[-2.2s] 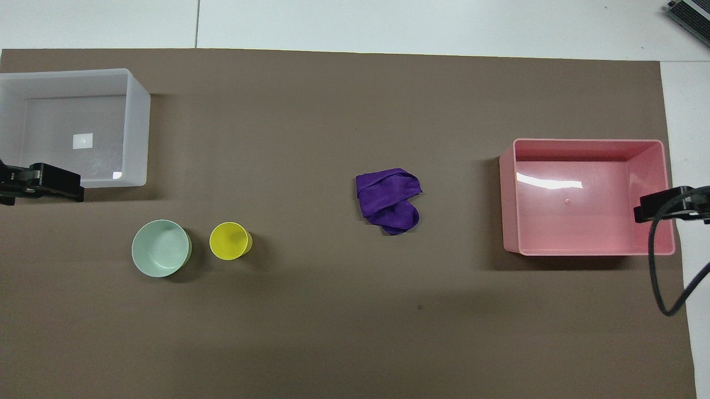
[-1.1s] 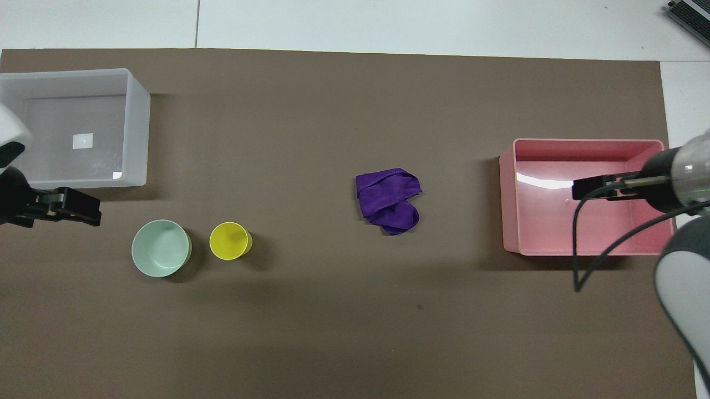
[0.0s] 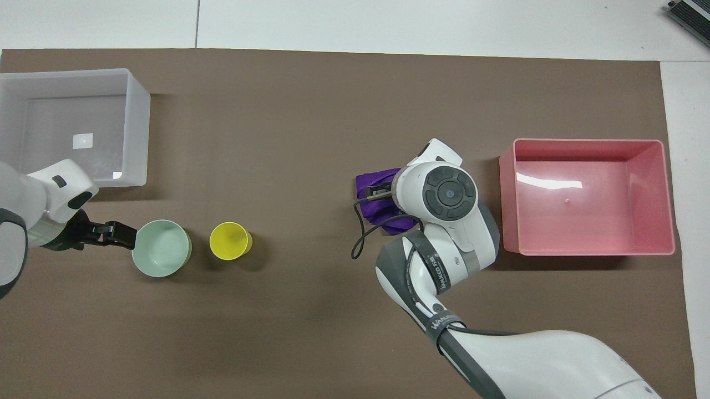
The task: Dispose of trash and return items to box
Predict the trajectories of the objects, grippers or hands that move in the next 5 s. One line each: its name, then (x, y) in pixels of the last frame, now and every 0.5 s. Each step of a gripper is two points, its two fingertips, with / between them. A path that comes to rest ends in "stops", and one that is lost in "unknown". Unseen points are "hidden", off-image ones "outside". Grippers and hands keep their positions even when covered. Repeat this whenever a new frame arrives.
mint green bowl: (161, 248) (161, 248) (163, 248) (165, 250) (146, 230) (109, 188) (65, 137) (68, 128) (80, 133) stops
crumpled purple cloth: (388, 201) (393, 202) (413, 199) (491, 185) (554, 185) (573, 201) (567, 206) stops
robot's left gripper: (128, 244)/(81, 245) (147, 259)/(105, 261) (158, 260)/(128, 267) (145, 262)/(144, 262) (125, 249)/(123, 249) (76, 194)/(74, 194) (18, 131)/(16, 131) (41, 135)/(40, 136) (60, 136)/(32, 138) (62, 129)/(16, 133) (120, 179)/(74, 175)
robot's right gripper: (416, 183)/(378, 190) (404, 191)/(387, 195) (409, 195)/(404, 195) (497, 173)/(491, 173) (597, 178)/(591, 178) (580, 195)/(575, 195) (595, 193)/(563, 195) (589, 182)/(542, 182) (645, 184)/(587, 182) (709, 195)/(643, 188) (704, 198)/(638, 193)

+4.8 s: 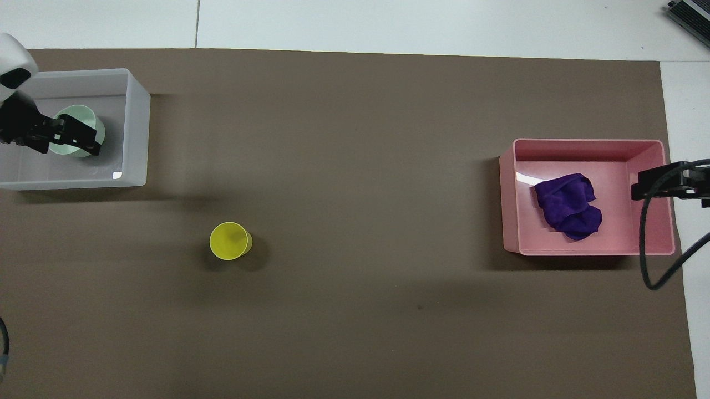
yellow cup: (231, 241) (231, 241) (231, 241) (231, 244) (217, 239) (147, 195) (43, 145) (49, 119) (67, 127) (75, 124) (71, 119)
robot's left gripper: (92, 152)/(44, 150) (181, 224)/(138, 214) (223, 245)/(184, 231) (218, 246)/(201, 241) (215, 239)/(213, 239) (128, 197)/(126, 196) (11, 148)/(9, 148) (25, 120)/(23, 120) (45, 127)/(43, 127) (53, 127)/(50, 127) (61, 130)/(22, 130)

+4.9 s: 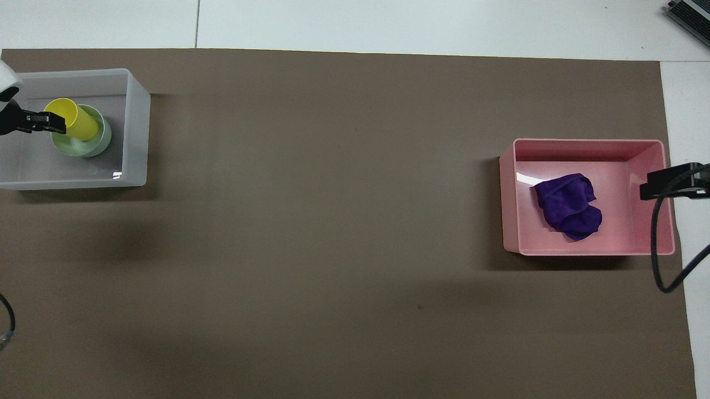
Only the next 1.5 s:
robot's left gripper: (58, 129)/(26, 129) (57, 130)/(10, 129) (69, 139)/(15, 141) (76, 170)/(13, 170)

